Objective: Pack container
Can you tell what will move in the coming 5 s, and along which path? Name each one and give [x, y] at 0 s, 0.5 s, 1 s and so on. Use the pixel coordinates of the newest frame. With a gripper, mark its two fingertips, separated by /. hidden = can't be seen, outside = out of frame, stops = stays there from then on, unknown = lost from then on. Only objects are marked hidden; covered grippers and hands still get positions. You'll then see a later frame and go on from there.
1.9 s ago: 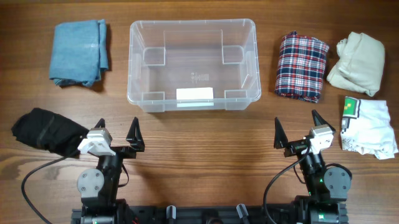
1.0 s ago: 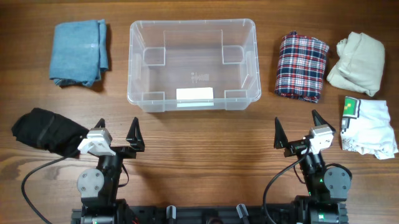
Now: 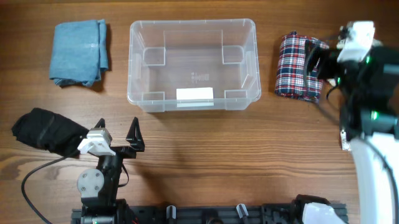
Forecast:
folded plaid cloth: [301, 67] [301, 67] [301, 67] [301, 67] [296, 58] [288, 44] [269, 35] [206, 46] [168, 57] [168, 64] [171, 67]
robot's right gripper: [308, 41]/[346, 40] [309, 60]/[341, 64] [308, 73]/[331, 79] [303, 79]/[322, 83] [308, 77]/[308, 77] [312, 48]/[313, 49] [262, 41]/[264, 40] [183, 52]/[185, 52] [171, 57]/[173, 57] [162, 66]/[176, 63] [176, 74]/[197, 68]

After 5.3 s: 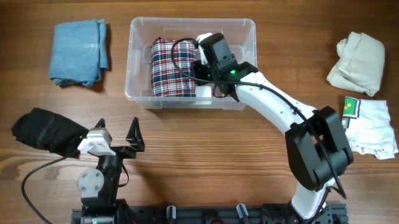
folded cream cloth: [358, 64] [358, 64] [358, 64] [358, 64] [358, 64] [358, 64] [358, 64] [357, 64] [355, 63] [350, 62] [303, 14]
robot's right gripper: [194, 68]/[206, 65] [206, 74]/[206, 74] [197, 73]/[198, 73] [185, 78]/[206, 70] [197, 41]/[224, 32] [294, 0]/[328, 8] [369, 41]/[397, 55] [371, 52]/[393, 64] [362, 59]/[379, 71] [361, 60]/[363, 62] outside

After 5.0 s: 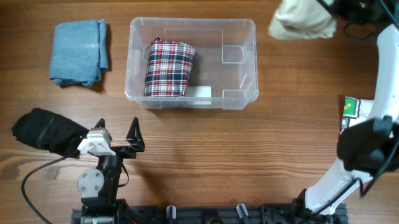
folded cream cloth: [303, 14] [267, 24] [231, 34] [217, 42] [218, 45] [218, 42] [217, 49] [217, 56] [217, 58] stops
robot's right gripper: outside [240, 9]/[244, 13] [230, 34]/[232, 40] [224, 44]/[225, 50] [220, 41]/[226, 59] [206, 30]/[229, 49] [203, 36]/[228, 31] [224, 36]/[224, 36] [228, 75]/[228, 75] [233, 88]/[233, 88] [212, 55]/[212, 55]

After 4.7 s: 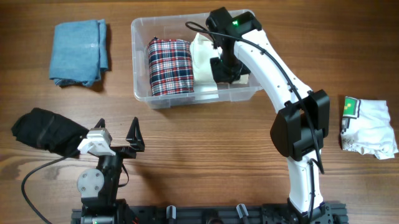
robot's right gripper: [225, 80]/[225, 80] [204, 47]/[204, 47] [201, 57]/[201, 57] [232, 53]/[232, 53] [229, 63]/[230, 63] [222, 55]/[252, 52] [312, 58]/[346, 77] [365, 108]/[382, 138] [363, 130]/[374, 160] [356, 133]/[367, 160] [363, 138]/[364, 139]

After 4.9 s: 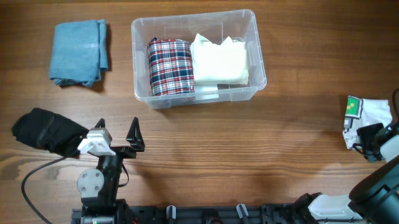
white cloth with green print: [368, 124] [353, 116] [338, 52] [241, 46] [208, 44] [215, 42] [219, 42] [220, 46] stops
robot's right gripper: [363, 135]/[367, 146] [349, 130]/[350, 131] [338, 54]/[340, 55] [228, 48]/[229, 47] [213, 51]/[215, 49] [222, 42]/[224, 40] [216, 52]/[240, 34] [221, 49]/[249, 36] [215, 41]/[245, 33] [192, 58]/[216, 49] [195, 66]/[219, 57]

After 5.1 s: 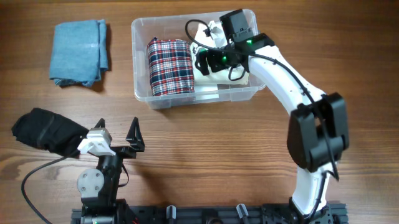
rolled black cloth: [50, 132] [50, 132] [50, 132] [50, 132] [50, 132] [50, 132] [50, 132] [50, 132] [48, 123] [74, 75] [211, 22]
robot's left gripper: [104, 119]/[135, 118] [104, 119]/[135, 118] [105, 116]/[137, 117] [97, 106]/[129, 101] [100, 112]/[127, 95] [62, 143]/[74, 112] [58, 135]/[73, 108] [65, 150]/[84, 127] [79, 143]/[80, 142] [79, 83]/[81, 82] [190, 68]/[191, 70]
robot's right gripper: [197, 65]/[221, 56] [260, 21]/[293, 31] [335, 31]/[358, 59] stops

